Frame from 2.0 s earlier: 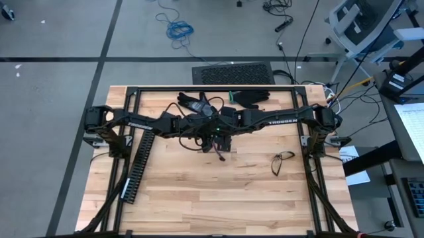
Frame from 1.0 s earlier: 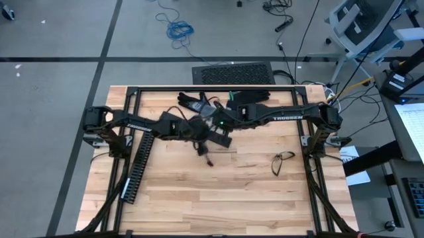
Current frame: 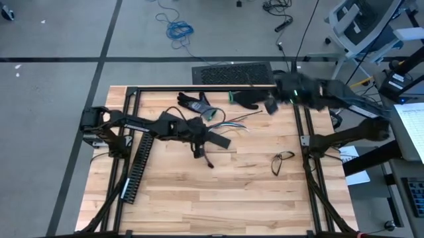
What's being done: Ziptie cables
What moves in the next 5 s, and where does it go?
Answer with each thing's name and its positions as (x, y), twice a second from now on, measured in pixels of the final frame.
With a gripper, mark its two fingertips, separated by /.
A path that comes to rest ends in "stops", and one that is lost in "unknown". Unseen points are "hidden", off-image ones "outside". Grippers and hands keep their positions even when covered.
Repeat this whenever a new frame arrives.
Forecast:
black zip tie: (227, 124) (220, 119) (216, 116) (215, 113) (215, 111) (213, 110) (217, 106) (215, 110) (214, 111) (213, 108) (212, 106)
robot's left gripper: (211, 139)/(211, 139) (210, 131)/(210, 131) (210, 131)/(210, 131) (211, 130)/(211, 130) (211, 130)/(211, 130) (212, 129)/(212, 129) (213, 129)/(213, 129) (211, 128)/(211, 128) (211, 128)/(211, 128) (211, 124)/(211, 124) (212, 123)/(212, 123)
robot's right gripper: (267, 91)/(267, 91) (233, 127)/(233, 127) (210, 130)/(213, 125) (208, 127)/(210, 124) (208, 124)/(209, 122) (207, 123)/(208, 121) (204, 122)/(204, 122) (204, 123)/(204, 122) (203, 124)/(205, 121) (205, 123)/(206, 120) (206, 122)/(207, 118)

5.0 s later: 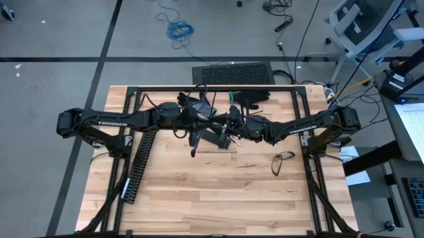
robot's right gripper: (206, 122)/(207, 118) (207, 120)/(207, 119) (207, 120)/(207, 120) (206, 121)/(206, 121) (207, 120)/(207, 120) (207, 116)/(207, 116) (208, 115)/(208, 115) (212, 109)/(212, 109) (211, 112)/(214, 109) (207, 115)/(210, 111) (205, 114)/(206, 112)

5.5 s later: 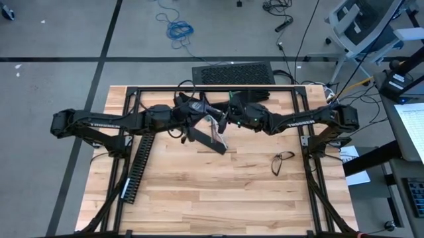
multicolored wire bundle: (205, 124) (203, 125) (204, 129) (204, 132) (204, 134) (204, 135) (203, 135) (200, 133) stops
black zip tie: (204, 98) (203, 89) (206, 99) (209, 108) (210, 108) (213, 107) (204, 114) (177, 130) (159, 139) stops
robot's left gripper: (206, 115)/(206, 115) (205, 115)/(205, 115) (207, 121)/(207, 121) (208, 127)/(208, 127) (207, 126)/(207, 126) (206, 127)/(206, 128) (204, 129)/(204, 129) (207, 126)/(208, 130) (178, 126)/(179, 132) (158, 120)/(160, 125) (158, 119)/(160, 125)
robot's right gripper: (207, 109)/(210, 105) (205, 116)/(206, 111) (203, 118)/(205, 114) (203, 125)/(203, 121) (203, 125)/(203, 125) (203, 125)/(203, 125) (203, 124)/(203, 124) (202, 127)/(203, 123) (224, 123)/(229, 116) (205, 151)/(208, 144) (193, 146)/(198, 140)

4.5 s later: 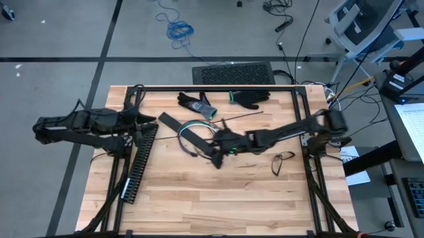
flat black duct cover: (191, 137) (191, 137) (191, 137) (191, 136) (195, 131) stops
robot's left gripper: (158, 120)/(160, 125) (158, 119)/(160, 125) (157, 121)/(159, 126) (157, 120)/(159, 126) (156, 120)/(159, 126) (157, 121)/(159, 126) (149, 105)/(149, 112) (142, 103)/(141, 109) (148, 122)/(149, 128) (137, 129)/(140, 134) (159, 133)/(159, 133)
robot's right gripper: (205, 151)/(208, 144) (193, 146)/(198, 140) (202, 149)/(202, 149) (216, 158)/(216, 158) (241, 138)/(241, 138) (186, 154)/(186, 153) (159, 150)/(162, 149) (152, 145)/(156, 144) (155, 134)/(160, 129) (194, 83)/(196, 81) (202, 87)/(202, 87)

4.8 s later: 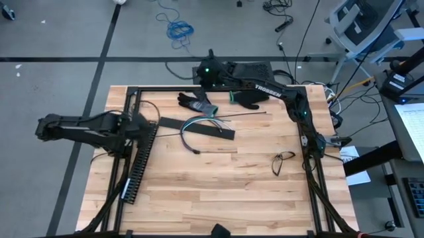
multicolored wire bundle: (200, 131) (200, 131) (200, 131) (204, 132) (212, 135) stops
black zip tie: (158, 136) (158, 136) (158, 136) (166, 146) (181, 164) (187, 171) stops
black slotted cable duct: (140, 163) (140, 163) (140, 163) (150, 165) (164, 166) stops
robot's left gripper: (143, 130)/(145, 132) (153, 119)/(153, 119) (144, 122)/(144, 122) (161, 134)/(161, 134) (201, 130)/(201, 130) (178, 144)/(178, 144) (155, 172)/(155, 172) (154, 183)/(154, 183) (150, 183)/(150, 183) (148, 183)/(148, 183) (146, 185)/(146, 185)
robot's right gripper: (200, 82)/(200, 82) (204, 88)/(204, 88) (207, 93)/(207, 93) (211, 90)/(211, 90) (229, 69)/(229, 69) (244, 68)/(244, 68) (237, 74)/(237, 74) (229, 103)/(229, 103) (223, 151)/(223, 151) (191, 154)/(194, 153) (189, 153)/(195, 152)

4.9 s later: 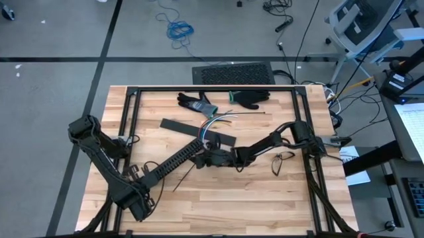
black slotted cable duct: (166, 167) (165, 165) (164, 164) (166, 161) (216, 174) (238, 169) (238, 169) (238, 169) (238, 169) (234, 171) (239, 173)
robot's right gripper: (189, 156)/(195, 155) (190, 144)/(197, 146) (190, 137)/(194, 137) (188, 130)/(188, 130) (230, 138)/(230, 138) (209, 136)/(212, 134) (236, 153)/(241, 147) (241, 162)/(248, 157) (241, 168)/(248, 163) (242, 168)/(243, 168) (243, 166)/(243, 166)

